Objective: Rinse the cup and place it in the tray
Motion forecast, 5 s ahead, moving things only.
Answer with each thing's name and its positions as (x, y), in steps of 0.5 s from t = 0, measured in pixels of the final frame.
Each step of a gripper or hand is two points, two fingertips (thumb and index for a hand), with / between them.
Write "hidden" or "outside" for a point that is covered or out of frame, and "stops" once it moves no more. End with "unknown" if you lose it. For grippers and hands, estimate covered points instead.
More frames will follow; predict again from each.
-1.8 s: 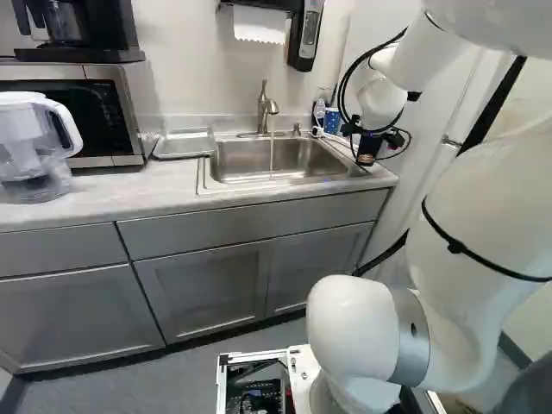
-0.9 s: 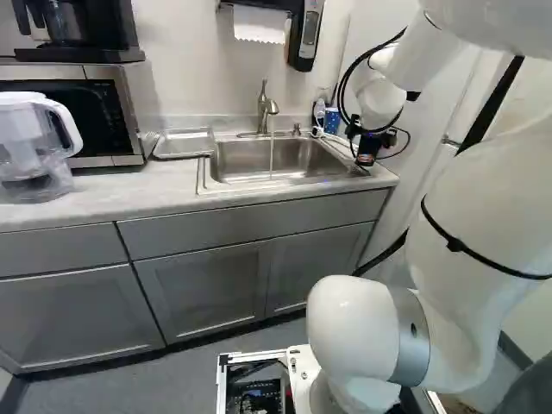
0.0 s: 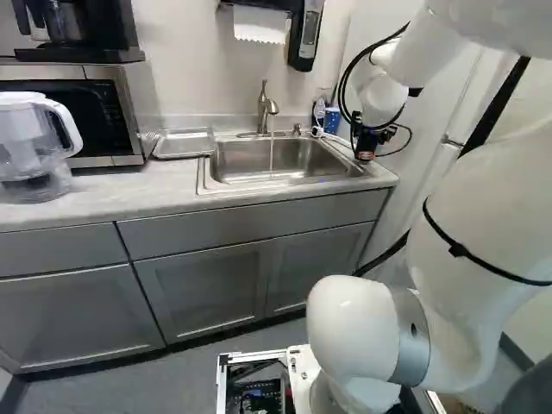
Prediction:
dark blue cup: (367, 144) (361, 134) (346, 129) (333, 128) (322, 133) (314, 141) (306, 144) (298, 146) (291, 149) (285, 153) (281, 155)
black robot gripper: (359, 136)/(377, 140) (353, 126)/(372, 129) (339, 121)/(358, 124) (325, 120)/(344, 124) (313, 125)/(332, 128) (305, 134)/(324, 136) (298, 138)/(317, 139) (289, 139)/(308, 141) (282, 142)/(301, 143) (276, 145)/(295, 146) (271, 147)/(291, 147)

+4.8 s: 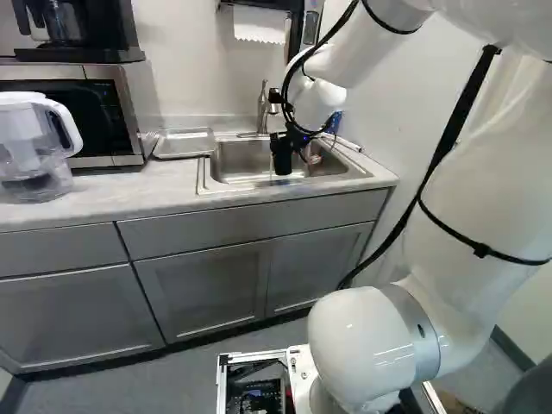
dark blue cup: (282, 155) (278, 153) (273, 152) stops
black robot gripper: (272, 148)/(292, 148) (268, 146)/(288, 146) (264, 144)/(283, 145) stops

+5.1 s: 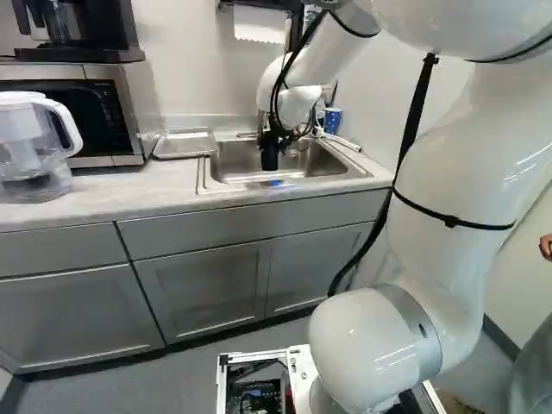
dark blue cup: (270, 151) (270, 151) (270, 151) (270, 151) (261, 151) (249, 147) (236, 141) (226, 132) (224, 125) (224, 120) (224, 114)
black robot gripper: (260, 143)/(279, 144) (260, 143)/(279, 144) (260, 143)/(279, 144) (260, 143)/(279, 144) (251, 143)/(271, 144) (238, 139)/(258, 140) (224, 133)/(245, 133) (215, 123)/(236, 123) (213, 116)/(235, 116) (213, 110)/(234, 110) (212, 105)/(234, 105)
human hand: (549, 248)/(549, 260) (550, 250)/(550, 261) (550, 250)/(550, 261) (550, 248)/(550, 260) (550, 247)/(549, 259) (548, 244)/(549, 255) (545, 242)/(548, 252) (541, 238)/(545, 249) (539, 235)/(543, 246) (541, 235)/(543, 245) (546, 238)/(545, 246)

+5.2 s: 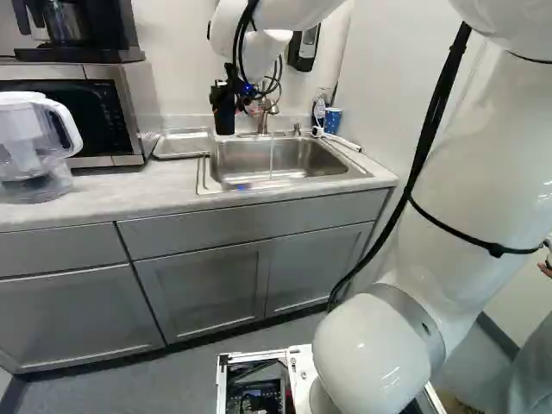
black robot gripper: (212, 103)/(234, 103) (214, 101)/(236, 104) (216, 100)/(237, 108) (220, 99)/(238, 112) (223, 97)/(238, 115) (227, 98)/(236, 117) (230, 99)/(233, 119) stops
human hand: (548, 239)/(545, 247) (550, 260)/(549, 272) (550, 275)/(550, 288) (550, 281)/(550, 294) (550, 279)/(550, 292) (550, 280)/(550, 294) (550, 281)/(550, 296) (549, 280)/(549, 296) (547, 277)/(549, 293) stops

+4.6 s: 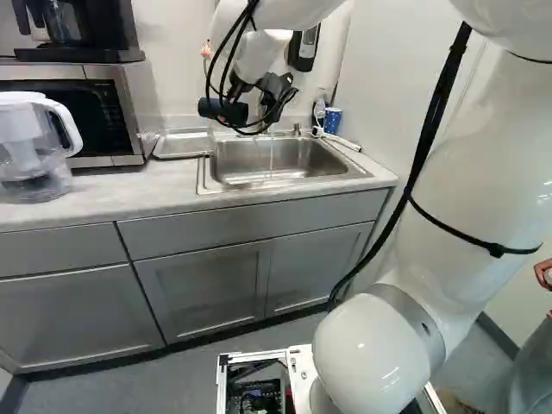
black robot gripper: (235, 101)/(229, 122) (234, 100)/(230, 122) (232, 100)/(231, 121) (230, 99)/(233, 120) (226, 98)/(235, 117) (224, 97)/(237, 115) (221, 98)/(238, 112) (217, 100)/(237, 108) (214, 100)/(236, 105) (213, 101)/(234, 103) (208, 101)/(230, 101)

